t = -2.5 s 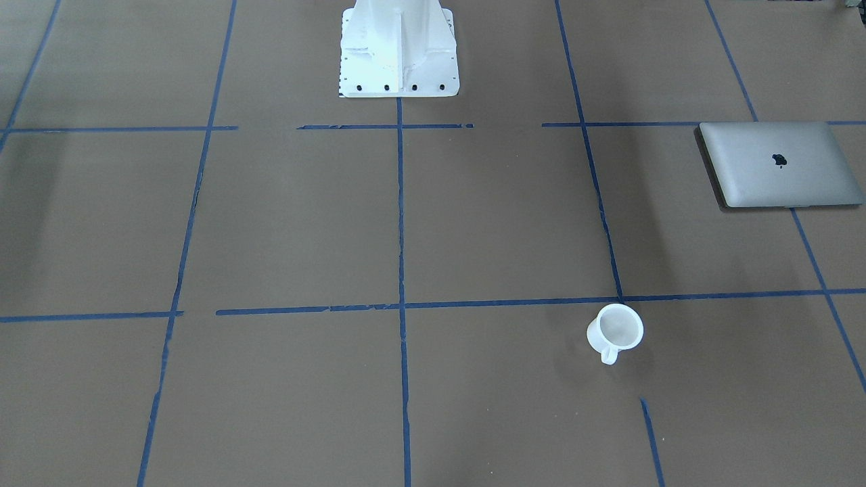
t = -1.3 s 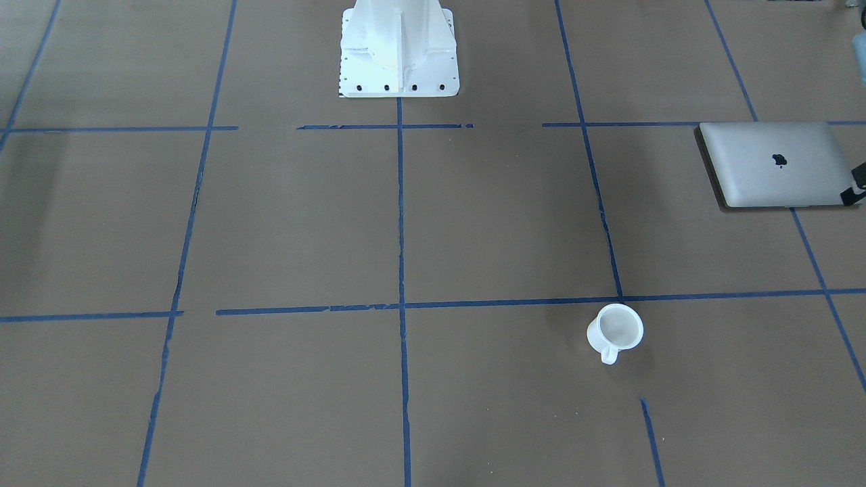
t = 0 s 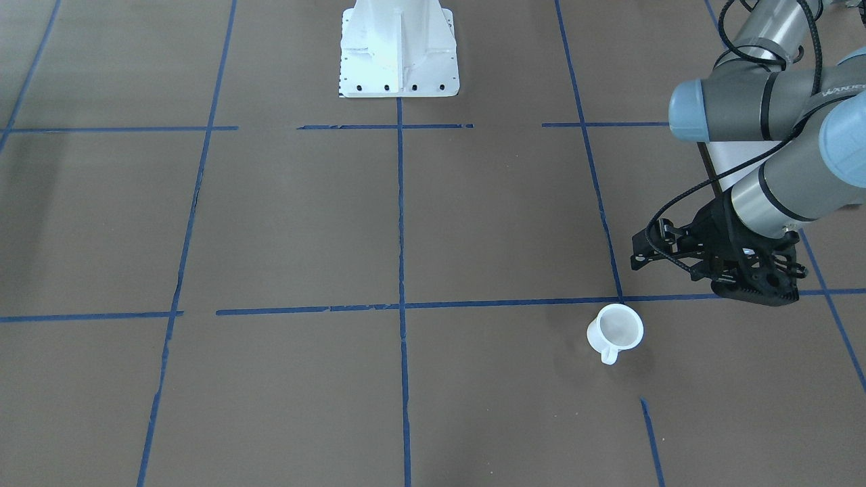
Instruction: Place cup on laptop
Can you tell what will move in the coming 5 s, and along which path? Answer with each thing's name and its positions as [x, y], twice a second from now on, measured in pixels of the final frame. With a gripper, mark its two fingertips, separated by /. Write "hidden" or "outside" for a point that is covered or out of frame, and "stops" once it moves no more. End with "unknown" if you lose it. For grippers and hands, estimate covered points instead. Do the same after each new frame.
white cup with handle: [614, 331] [614, 331] [614, 331] [614, 331] [614, 331] [614, 331] [645, 314] [689, 289] [734, 264] [777, 191] [793, 157]
robot's left gripper: [689, 276]/[635, 266] [683, 304]/[630, 303] [658, 344]/[605, 345] [641, 360]/[588, 356] [638, 366]/[587, 360] [623, 363]/[583, 358] [607, 363]/[597, 362] [645, 370]/[636, 369] [735, 315]/[726, 316] [787, 224]/[779, 225] [804, 178]/[797, 179]

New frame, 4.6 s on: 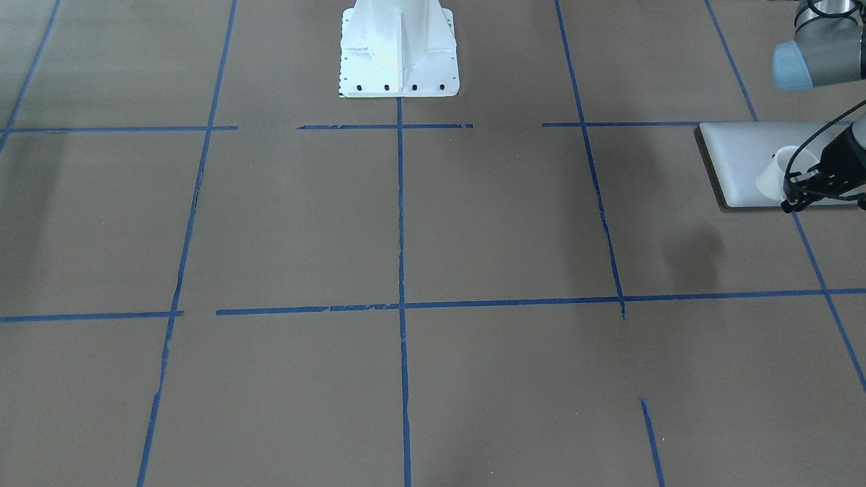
white cup with handle: [786, 173] [795, 153] [794, 146] [788, 147] stops
robot's left gripper: [793, 208]/[785, 209] [806, 176]/[799, 177] [808, 177]/[802, 178] [798, 177]/[792, 178] [798, 176]/[783, 178] [817, 175]/[779, 176] outside/[821, 204] outside outside outside outside

